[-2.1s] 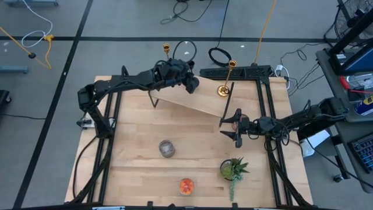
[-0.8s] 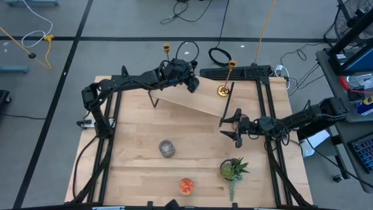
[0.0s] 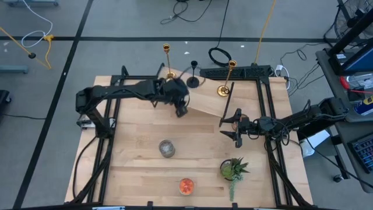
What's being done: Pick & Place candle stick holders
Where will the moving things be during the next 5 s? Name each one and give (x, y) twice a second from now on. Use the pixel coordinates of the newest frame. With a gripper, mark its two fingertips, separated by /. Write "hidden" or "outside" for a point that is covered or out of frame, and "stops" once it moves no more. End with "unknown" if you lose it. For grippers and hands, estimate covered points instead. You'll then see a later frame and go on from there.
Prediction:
robot's left gripper: (185, 98)/(186, 102) (170, 131)/(170, 136) (168, 148)/(168, 153) (168, 151)/(169, 156) (168, 150)/(169, 155) (168, 152)/(168, 157) (168, 155)/(168, 155) (166, 154)/(166, 154) (167, 127)/(167, 127) (163, 97)/(163, 97) (165, 90)/(165, 90)

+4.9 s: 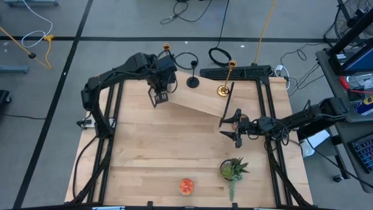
robot's left gripper: (165, 89)/(165, 90) (163, 91)/(163, 91) (163, 90)/(164, 91) (166, 86)/(166, 87) (166, 86)/(166, 88) (165, 87)/(165, 89) (165, 86)/(166, 93) (172, 122)/(173, 130) (181, 163)/(178, 170) (183, 184)/(178, 190) (181, 188)/(175, 193)

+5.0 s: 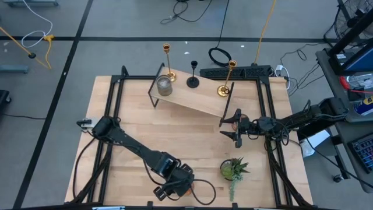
orange glass candle jar: (186, 187) (186, 187) hidden hidden (188, 135) (187, 112) (187, 94) stops
robot's left gripper: (181, 188)/(175, 193) (180, 185)/(178, 186) (184, 177)/(182, 179) (186, 167)/(186, 167) (186, 151)/(186, 151) (185, 108)/(185, 108) (185, 99)/(185, 100) (188, 95)/(188, 96) (191, 95)/(191, 96) stops

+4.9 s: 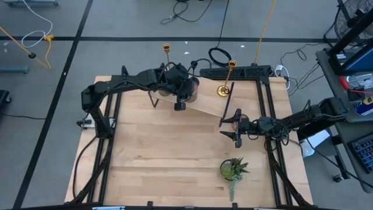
robot's left gripper: (192, 93)/(192, 94) (193, 93)/(193, 96) (192, 93)/(192, 94) (194, 92)/(194, 93) (193, 91)/(193, 92) (188, 96)/(188, 100) (168, 123)/(167, 128) (166, 144)/(165, 148) (163, 136)/(162, 140) stops
robot's right gripper: (220, 131)/(220, 121) (220, 131)/(220, 121) (220, 131)/(220, 121) (220, 131)/(220, 121) (220, 131)/(220, 121) (219, 131)/(220, 121) (220, 130)/(220, 121) (220, 134)/(219, 125) (216, 141)/(214, 131) (232, 140)/(232, 130) (233, 143)/(235, 134)

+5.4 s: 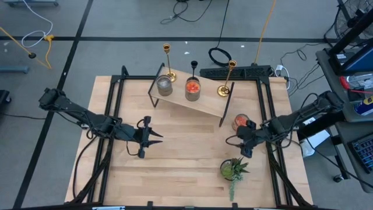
orange glass candle jar: (241, 123) (241, 123) hidden hidden hidden (220, 151) (209, 145) (210, 129) (217, 109) (219, 99) (219, 99)
robot's right gripper: (235, 146)/(237, 138) (234, 133)/(236, 128) (237, 128)/(240, 123) (237, 127)/(241, 122) (238, 127)/(238, 126) (227, 149)/(227, 149) (212, 148)/(212, 148) (211, 127)/(211, 127) (215, 107)/(215, 107) (218, 100)/(218, 100) (216, 101)/(216, 101)

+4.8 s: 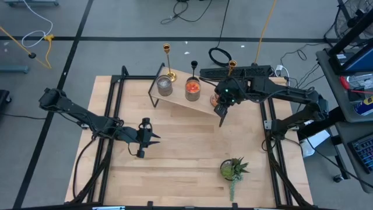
robot's left gripper: (161, 138)/(160, 142) (161, 138)/(160, 142) (161, 138)/(160, 142) (159, 130)/(159, 134) (145, 124)/(145, 128) (144, 129)/(144, 133) (143, 132)/(143, 136) (144, 128)/(144, 132) (147, 125)/(147, 129) stops
robot's right gripper: (216, 101)/(216, 101) (216, 102)/(217, 100) (214, 100)/(215, 97) (218, 110)/(218, 107) (224, 132)/(223, 128) (233, 133)/(232, 130) (235, 136)/(234, 133) (235, 136)/(234, 133) (233, 131)/(233, 128) stops

